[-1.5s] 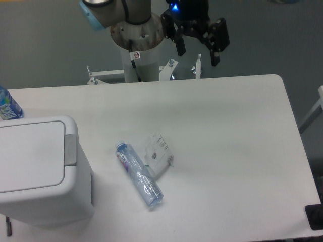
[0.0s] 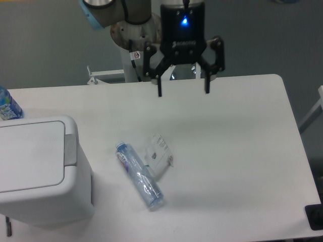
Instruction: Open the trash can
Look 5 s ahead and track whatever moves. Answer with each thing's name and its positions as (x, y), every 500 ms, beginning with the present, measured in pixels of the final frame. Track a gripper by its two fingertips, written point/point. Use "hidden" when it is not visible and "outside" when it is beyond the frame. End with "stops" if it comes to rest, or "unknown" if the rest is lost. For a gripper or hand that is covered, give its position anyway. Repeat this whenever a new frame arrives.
gripper: (208, 89)/(164, 93) (173, 119)/(130, 119) (144, 138)/(103, 139) (115, 147)/(74, 147) (111, 150)/(71, 149) (112, 152)/(72, 151) (112, 153)/(72, 153) stops

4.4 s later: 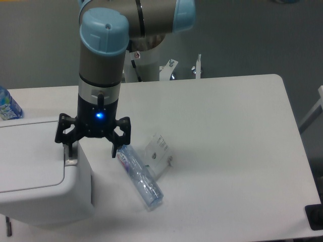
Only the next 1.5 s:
gripper: (112, 155)/(72, 154) (113, 156)/(73, 155) (111, 153)/(69, 152) (143, 145)/(100, 141)

